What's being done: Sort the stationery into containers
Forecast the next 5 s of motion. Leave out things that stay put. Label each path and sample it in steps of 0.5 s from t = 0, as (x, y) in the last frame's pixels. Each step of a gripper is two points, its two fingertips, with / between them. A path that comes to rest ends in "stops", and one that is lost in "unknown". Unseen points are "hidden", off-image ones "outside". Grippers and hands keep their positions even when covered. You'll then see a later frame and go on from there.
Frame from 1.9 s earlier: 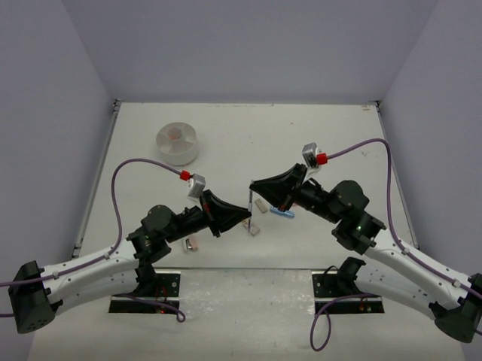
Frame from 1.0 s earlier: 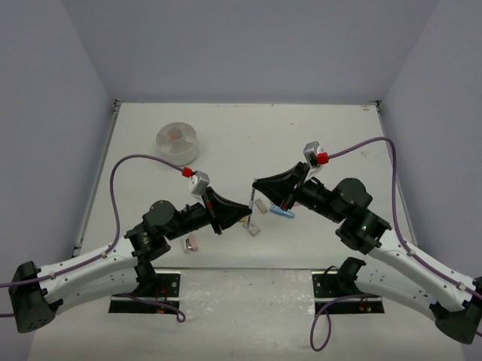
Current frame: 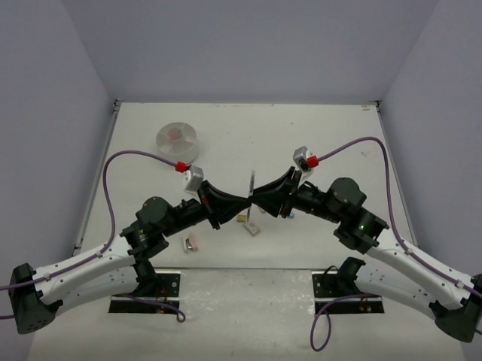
blue and white pen: (250, 196) (250, 196) (248, 196) (247, 197) (249, 200) (252, 201) (249, 202) (242, 203) (234, 203) (233, 205) (238, 207)
robot's left gripper: (250, 201)/(250, 201) (250, 199)/(251, 202) (252, 200)/(253, 201) (251, 201)/(251, 202) (254, 205)/(254, 206) (254, 205)/(255, 207) (253, 204)/(254, 205) (245, 203)/(245, 204) (237, 198)/(238, 199) (235, 192)/(236, 193) (240, 192)/(244, 199)
robot's right gripper: (248, 197)/(251, 192) (247, 196)/(247, 195) (245, 195)/(246, 194) (245, 197)/(252, 181) (256, 176)/(264, 163) (250, 182)/(254, 177) (249, 184)/(250, 183) (242, 183)/(243, 183) (228, 185)/(229, 184) (229, 186)/(230, 185) (237, 186)/(237, 185)

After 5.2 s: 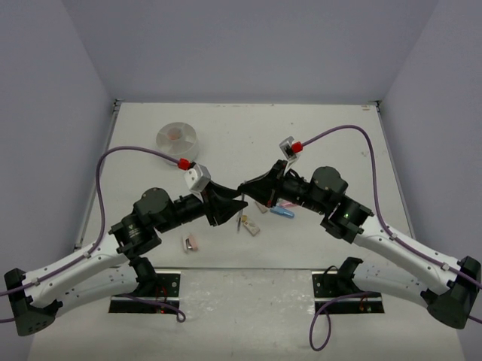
blue and white pen: (242, 208) (245, 208) (247, 209) (248, 198) (246, 196) (242, 196) (238, 191) (240, 188) (247, 190) stops
robot's left gripper: (242, 193)/(247, 202) (245, 191)/(255, 208) (245, 188)/(257, 207) (251, 203)/(255, 211) (252, 205)/(253, 206) (250, 206)/(250, 207) (241, 195)/(242, 195) (246, 198)/(247, 199) (255, 198)/(255, 199) stops
robot's right gripper: (239, 186)/(240, 186) (242, 187)/(242, 187) (245, 187)/(246, 186) (247, 177)/(248, 177) (243, 178)/(244, 177) (242, 180)/(242, 179) (234, 171)/(234, 170) (238, 172)/(238, 171) (241, 186)/(254, 174) (251, 167)/(263, 158) (249, 169)/(253, 166)

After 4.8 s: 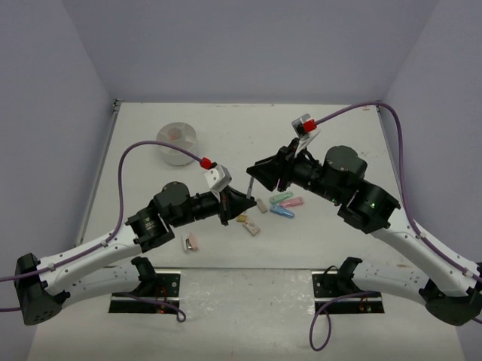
blue and white pen: (249, 190) (248, 188) (246, 186) (242, 176) (237, 162) (227, 144) hidden hidden hidden (179, 132) (181, 130)
robot's left gripper: (255, 200)/(256, 200) (255, 202)/(255, 203) (252, 197)/(252, 198) (256, 198)/(256, 199) (256, 193)/(257, 194) (238, 154)/(239, 154) (150, 92)/(150, 91) (161, 108)/(162, 108) (167, 120)/(167, 120) (166, 128)/(169, 127) (156, 128)/(177, 119)
robot's right gripper: (248, 168)/(255, 163) (249, 172)/(251, 171) (244, 170)/(246, 169) (241, 168)/(243, 167) (238, 175)/(248, 168) (278, 168)/(301, 161) (282, 175)/(307, 169) (283, 176)/(308, 169) (282, 176)/(307, 169) stops

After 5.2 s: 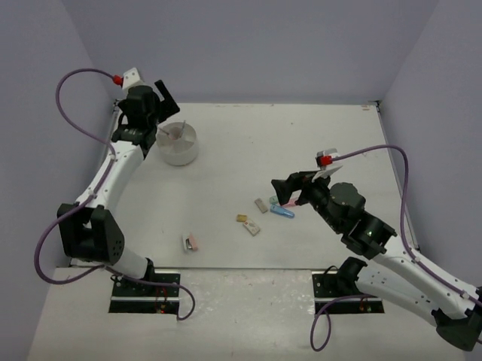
grey rectangular eraser: (261, 205) (261, 205) hidden (261, 205) (261, 205) (261, 205) (248, 198) (234, 206) (231, 209) (231, 206) (229, 190)
robot's left gripper: (148, 114)/(172, 102) (121, 140)/(149, 128) (130, 175)/(158, 166) (135, 174)/(163, 167) (138, 174)/(166, 168) (139, 173)/(166, 168) (157, 169)/(182, 168) (202, 174)/(208, 189) (222, 190)/(220, 205) (227, 194)/(226, 204) (232, 198)/(232, 199)
robot's right gripper: (273, 180)/(298, 172) (248, 191)/(272, 180) (246, 224)/(261, 212) (257, 205)/(265, 201) (261, 205)/(267, 202) (263, 207)/(267, 204) (255, 204)/(256, 203) (233, 212)/(233, 211) (232, 214)/(232, 213) (232, 212)/(232, 211) (232, 208)/(232, 206)

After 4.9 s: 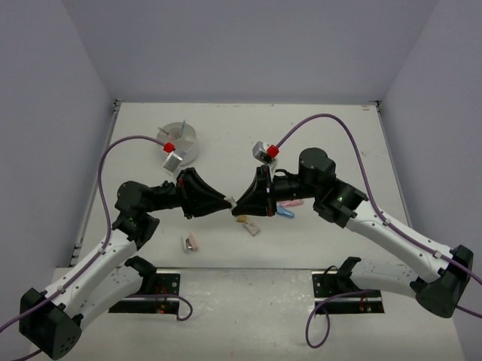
grey rectangular eraser: (231, 204) (224, 152) hidden hidden (163, 114) (163, 120) hidden hidden hidden hidden hidden
robot's left gripper: (231, 200)/(231, 203) (221, 148)/(222, 148) (120, 88)/(121, 88) (152, 102)/(152, 102) (162, 113)/(162, 113) (161, 120)/(162, 120) (159, 121)/(167, 123) (127, 93)/(147, 87) (137, 123)/(155, 115) (149, 148)/(169, 146) (153, 151)/(173, 150)
robot's right gripper: (232, 210)/(232, 209) (232, 208)/(241, 186) (251, 193)/(270, 175) (251, 192)/(271, 175) (250, 195)/(270, 178) (250, 195)/(270, 178) (250, 196)/(269, 178) (239, 200)/(258, 185) (237, 220)/(247, 207) (241, 220)/(246, 212) (242, 219)/(248, 211)

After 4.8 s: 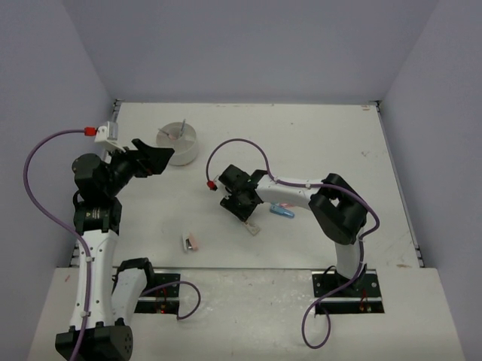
small yellow eraser: hidden hidden hidden (242, 182) (247, 183) (247, 183) (207, 141) (167, 99) (147, 102) (145, 112) (154, 117)
robot's left gripper: (152, 151)/(172, 149) (154, 151)/(174, 151) (167, 157)/(183, 158) (219, 172)/(230, 177) (236, 179)/(243, 181) (244, 180)/(246, 181) (246, 177)/(247, 178) (170, 91)/(172, 90) (139, 100)/(141, 100) (159, 111)/(160, 111) (164, 115)/(166, 116)
robot's right gripper: (242, 219)/(248, 211) (242, 219)/(247, 212) (247, 211)/(250, 207) (242, 186)/(245, 181) (243, 186)/(247, 182) (242, 187)/(246, 183) (235, 194)/(254, 174) (251, 186)/(274, 169) (251, 188)/(275, 172) stops

